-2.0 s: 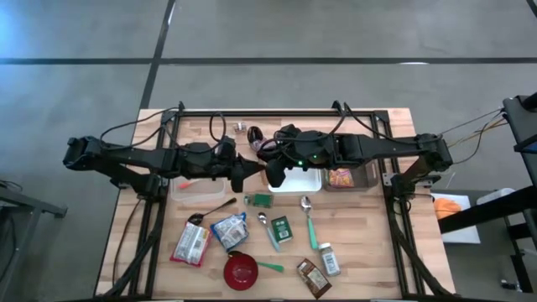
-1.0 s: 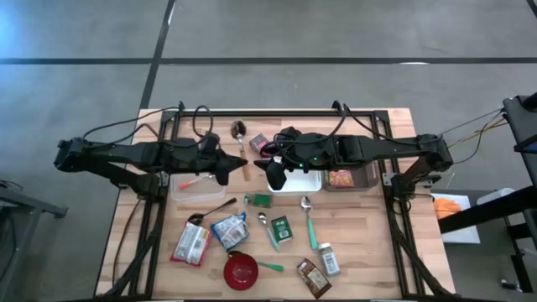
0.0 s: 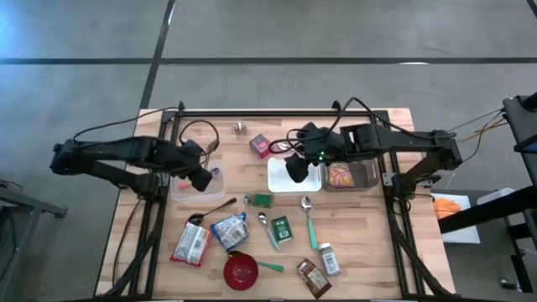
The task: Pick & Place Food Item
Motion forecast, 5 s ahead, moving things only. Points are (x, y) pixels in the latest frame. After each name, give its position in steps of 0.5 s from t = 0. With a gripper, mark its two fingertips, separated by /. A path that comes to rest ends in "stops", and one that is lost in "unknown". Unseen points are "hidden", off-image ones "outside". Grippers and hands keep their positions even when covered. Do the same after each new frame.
wooden-handled spoon: (204, 159) (196, 174) (196, 177) (196, 180) (196, 183) (196, 187) (196, 190) stops
robot's left gripper: (204, 172)/(204, 172) (198, 176)/(198, 177) (198, 186)/(199, 186) (194, 180)/(194, 181) (190, 190)/(190, 191) (191, 192)/(191, 193) (189, 192)/(193, 195) (186, 196)/(196, 204) (199, 186)/(210, 195) (205, 175)/(216, 185) (231, 172)/(237, 184)
robot's right gripper: (286, 159)/(296, 149) (305, 160)/(316, 150) (317, 175)/(328, 166) (318, 181)/(329, 171) (318, 181)/(330, 171) (318, 181)/(329, 171) (318, 181)/(329, 171) (314, 182)/(324, 171) (311, 182)/(321, 171) (320, 204)/(333, 195) (331, 237)/(346, 231)

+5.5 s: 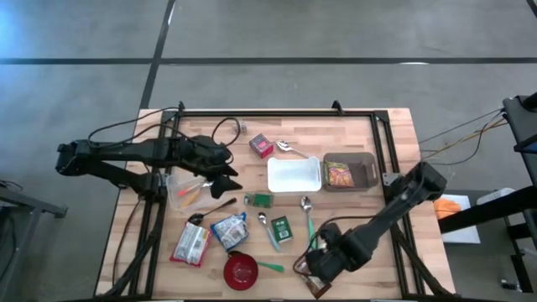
white-capped spice bottle: (329, 259) hidden hidden hidden (309, 222) (297, 213) (287, 207) (285, 205) stops
robot's left gripper: (238, 176)/(242, 188) (238, 177)/(242, 189) (238, 178)/(241, 190) (238, 179)/(241, 191) (247, 187)/(251, 192) (261, 195)/(267, 196) (275, 196)/(282, 196) (278, 198)/(286, 199) (282, 197)/(286, 198) (274, 202)/(283, 202) (277, 198)/(286, 198)
robot's right gripper: (323, 259)/(338, 254) (321, 263)/(336, 257) (319, 265)/(333, 260) (322, 264)/(332, 260) (312, 238)/(320, 232) (295, 220)/(301, 210) (289, 213)/(293, 203) (288, 210)/(293, 200) (284, 208)/(289, 198) stops

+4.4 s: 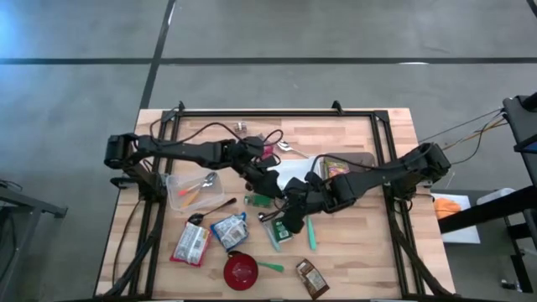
white-capped spice bottle: (284, 202) (284, 201) (284, 201) (284, 201) (285, 200) (287, 198) (290, 192) (287, 174) (282, 158) (280, 154) hidden
robot's left gripper: (276, 201)/(284, 201) (276, 199)/(286, 199) (281, 197)/(287, 197) (278, 199)/(286, 199) (280, 199)/(284, 199) (280, 199)/(284, 200) (280, 193)/(284, 196) (275, 158)/(280, 164) (275, 153)/(281, 160) (275, 152)/(279, 160) (271, 158)/(274, 167)
robot's right gripper: (284, 205)/(289, 196) (283, 206)/(288, 196) (282, 208)/(288, 198) (282, 206)/(287, 197) (282, 206)/(288, 197) (279, 208)/(289, 195) (288, 207)/(302, 192) (313, 187)/(327, 174) (330, 169)/(345, 155) (332, 170)/(347, 157) (331, 173)/(348, 161)

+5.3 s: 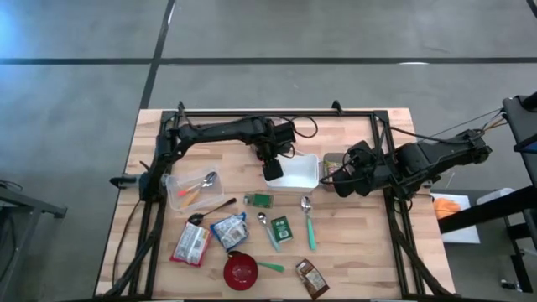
robot's left gripper: (270, 160)/(273, 169) (267, 162)/(270, 171) (264, 172)/(264, 182) (266, 173)/(265, 182) (262, 176)/(261, 185) (262, 173)/(262, 188) (262, 169)/(262, 187) (261, 160)/(264, 178) (251, 160)/(255, 178) (239, 168)/(243, 184) (238, 168)/(241, 185)
robot's right gripper: (331, 174)/(348, 163) (330, 175)/(347, 164) (331, 177)/(346, 165) (330, 177)/(346, 165) (330, 177)/(346, 165) (331, 181)/(347, 169) (331, 180)/(347, 169) (325, 193)/(342, 184) (313, 220)/(331, 211) (303, 229)/(320, 220) (305, 226)/(313, 221)

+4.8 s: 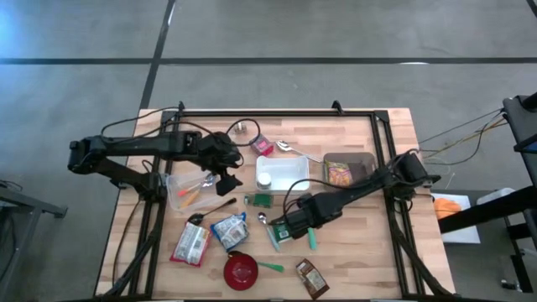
mint-green-handled spoon: (310, 222) (310, 219) (308, 212) (301, 189) (293, 162) (288, 162) (283, 164) (278, 167) (266, 166) (222, 166) (201, 170)
robot's left gripper: (238, 168)/(242, 184) (236, 169)/(240, 186) (237, 170)/(243, 185) (261, 160)/(266, 172) (278, 154)/(282, 163) (286, 155)/(289, 161) (288, 155)/(289, 159) (288, 160)/(288, 160) (271, 162)/(271, 162) (227, 160)/(227, 160) (206, 168)/(206, 168)
robot's right gripper: (304, 227)/(318, 220) (307, 227)/(310, 225) (307, 219)/(309, 219) (299, 187)/(300, 186) (291, 163)/(292, 162) (286, 163)/(287, 163) (282, 165)/(283, 165) (280, 167)/(284, 163) (279, 171)/(286, 164) (290, 170)/(297, 163) (305, 161)/(312, 154)

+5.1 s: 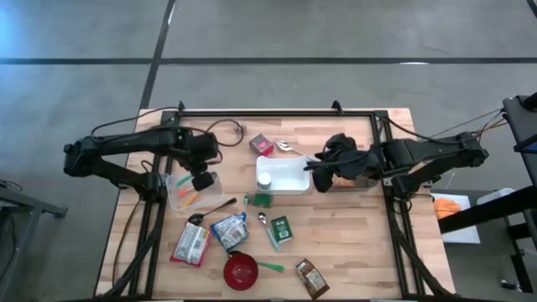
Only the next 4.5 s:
mint-green-handled spoon: (198, 171) (196, 184) (194, 192) (192, 194) stops
robot's left gripper: (204, 170)/(204, 170) (203, 183)/(203, 183) (202, 191)/(202, 191) (198, 192)/(198, 192) (200, 192)/(200, 192) (199, 192)/(203, 196) (197, 190)/(206, 197) (200, 184)/(208, 192) (211, 192)/(218, 202) (224, 212)/(228, 222)
robot's right gripper: (307, 163)/(314, 156) (304, 179)/(311, 171) (305, 177)/(312, 170) (306, 178)/(313, 170) (306, 178)/(313, 170) (306, 178)/(313, 170) (306, 178)/(313, 170) (307, 178)/(314, 171) (306, 183)/(313, 177) (297, 186)/(305, 180)

